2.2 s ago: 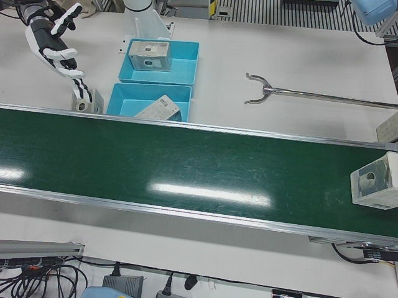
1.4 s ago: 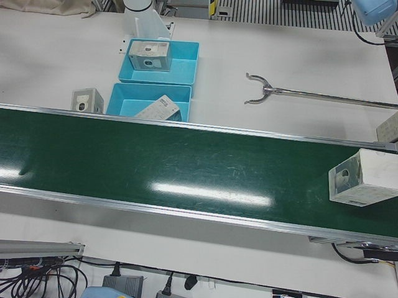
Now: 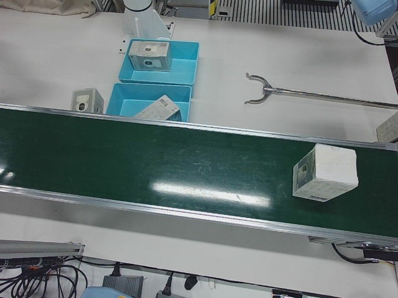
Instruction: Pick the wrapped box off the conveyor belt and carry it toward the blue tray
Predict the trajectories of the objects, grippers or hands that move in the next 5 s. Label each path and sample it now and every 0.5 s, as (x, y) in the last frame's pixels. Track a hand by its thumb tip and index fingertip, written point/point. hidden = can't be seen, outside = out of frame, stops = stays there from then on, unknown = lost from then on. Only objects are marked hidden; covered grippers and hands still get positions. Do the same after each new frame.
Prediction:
plastic-wrapped white box: (325, 173) (311, 171) (296, 169) (280, 167) (264, 165) (248, 163) (232, 161) (215, 160) (205, 158) (188, 157) (171, 155)

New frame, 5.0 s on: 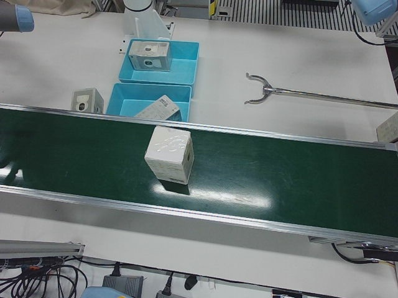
plastic-wrapped white box: (170, 155) (157, 153) (143, 152) (130, 150) (115, 148) (103, 147) (91, 146) (77, 144) (63, 142) (50, 141) (38, 139)

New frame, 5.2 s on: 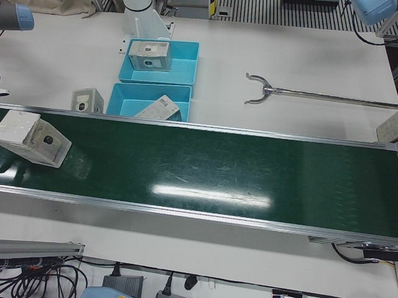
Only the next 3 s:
plastic-wrapped white box: (32, 138) (22, 137) (11, 136) (7, 122) (13, 86) (18, 50) (62, 39)
plastic-wrapped white box: hidden hidden hidden hidden hidden (397, 187) (389, 184)
five-fingered robot hand: (0, 78)/(8, 92) (2, 80)/(10, 96) (5, 82)/(13, 100) (6, 75)/(13, 98) (7, 51)/(10, 86) (7, 27)/(6, 74) (46, 18)/(56, 54)

